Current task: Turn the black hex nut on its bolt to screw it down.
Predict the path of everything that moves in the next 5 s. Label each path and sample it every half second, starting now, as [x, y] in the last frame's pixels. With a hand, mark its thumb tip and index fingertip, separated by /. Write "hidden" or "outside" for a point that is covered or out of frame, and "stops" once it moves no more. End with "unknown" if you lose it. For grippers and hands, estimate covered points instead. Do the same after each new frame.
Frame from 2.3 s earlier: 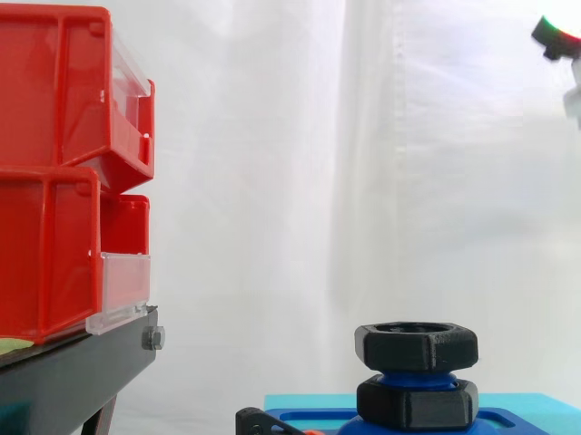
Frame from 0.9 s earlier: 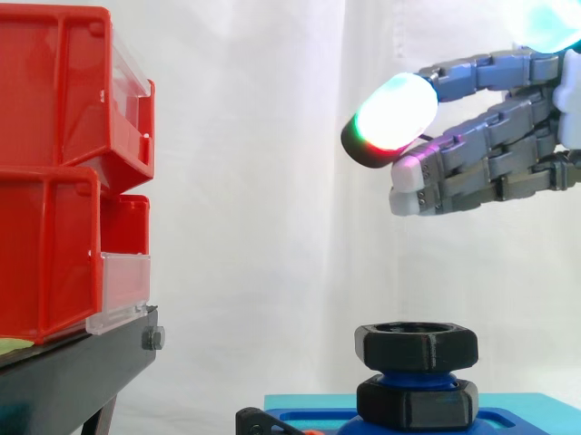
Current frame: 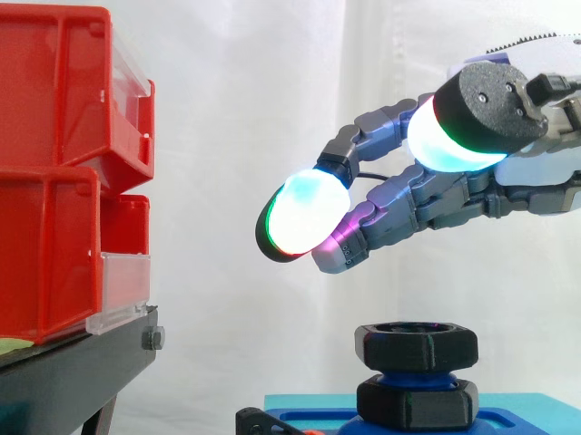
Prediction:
five-fingered robot hand: [416, 145]/[280, 249] [387, 177]/[264, 275] [358, 208]/[248, 301] [329, 240]/[231, 326] [359, 267]/[261, 353] [383, 297]/[288, 378] [379, 272]/[275, 356] [382, 251]/[271, 343] [386, 210]/[277, 321] [391, 209]/[277, 324] [398, 233]/[279, 341]

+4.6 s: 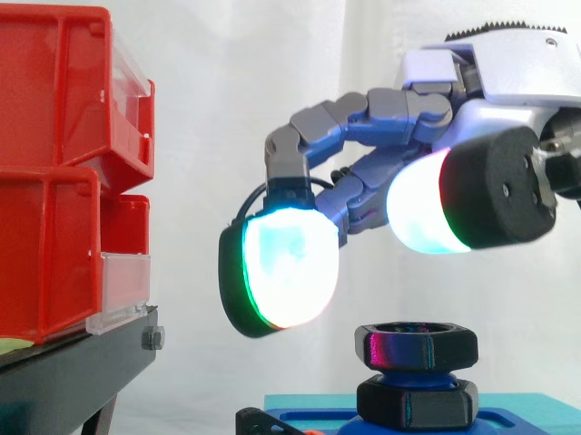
five-fingered robot hand: [392, 208]/[277, 324] [399, 239]/[280, 345] [407, 269]/[287, 368] [416, 268]/[297, 366] [420, 267]/[304, 366] [423, 266]/[310, 367] [426, 266]/[317, 368] [421, 279]/[310, 380] [414, 296]/[301, 396] [405, 299]/[296, 400] [395, 299]/[292, 402]

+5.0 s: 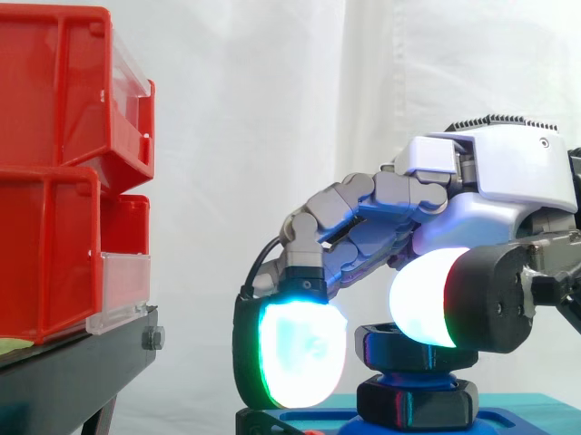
five-fingered robot hand: [395, 299]/[292, 402] [409, 296]/[305, 397] [424, 294]/[317, 393] [434, 291]/[324, 380] [434, 267]/[329, 343] [409, 210]/[310, 283] [389, 184]/[278, 270] [406, 211]/[277, 315] [429, 258]/[309, 358] [440, 273]/[325, 366] [445, 275]/[327, 360]

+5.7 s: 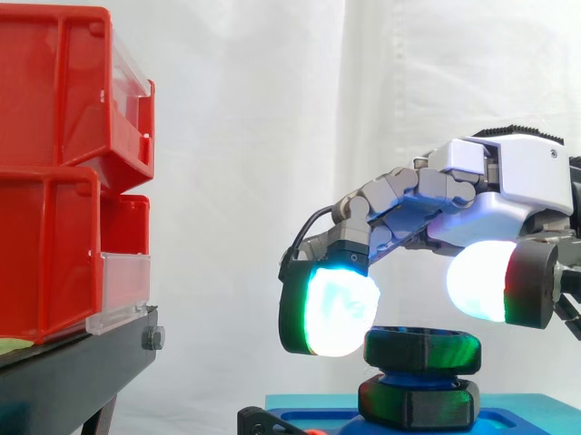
five-fingered robot hand: [451, 278]/[329, 351] [460, 274]/[354, 340] [447, 208]/[325, 273] [420, 190]/[287, 265] [409, 281]/[272, 356] [412, 284]/[274, 366] [423, 294]/[288, 378] [437, 305]/[308, 390] [445, 307]/[322, 387] [453, 302]/[320, 377] [478, 294]/[333, 373]

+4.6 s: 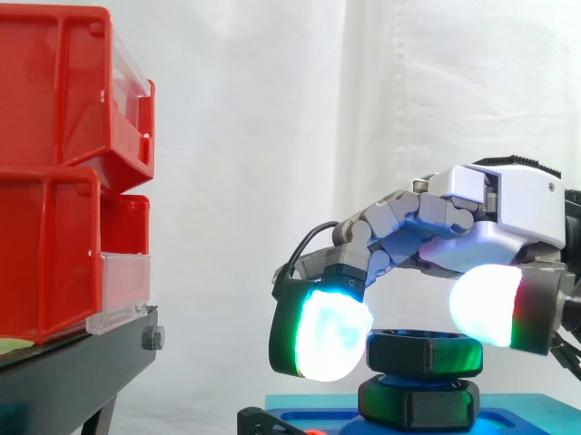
five-fingered robot hand: [454, 302]/[320, 375] [481, 292]/[335, 373] [478, 285]/[344, 361] [473, 233]/[313, 316] [468, 206]/[287, 308] [477, 236]/[295, 349] [484, 261]/[311, 369] [481, 281]/[320, 383] [488, 286]/[320, 377] [493, 285]/[342, 366] [492, 209]/[337, 288]

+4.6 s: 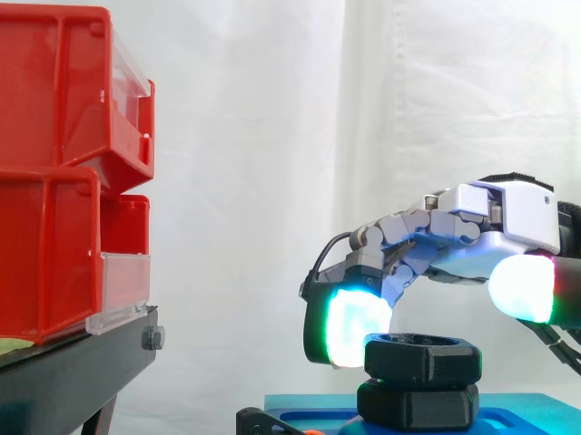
five-fingered robot hand: [493, 285]/[349, 362] [491, 181]/[332, 260] [474, 168]/[298, 256] [472, 219]/[276, 334] [478, 245]/[285, 363] [479, 272]/[296, 384] [480, 295]/[308, 400] [485, 300]/[318, 397] [490, 292]/[323, 377] [490, 240]/[331, 318] [489, 188]/[340, 258]

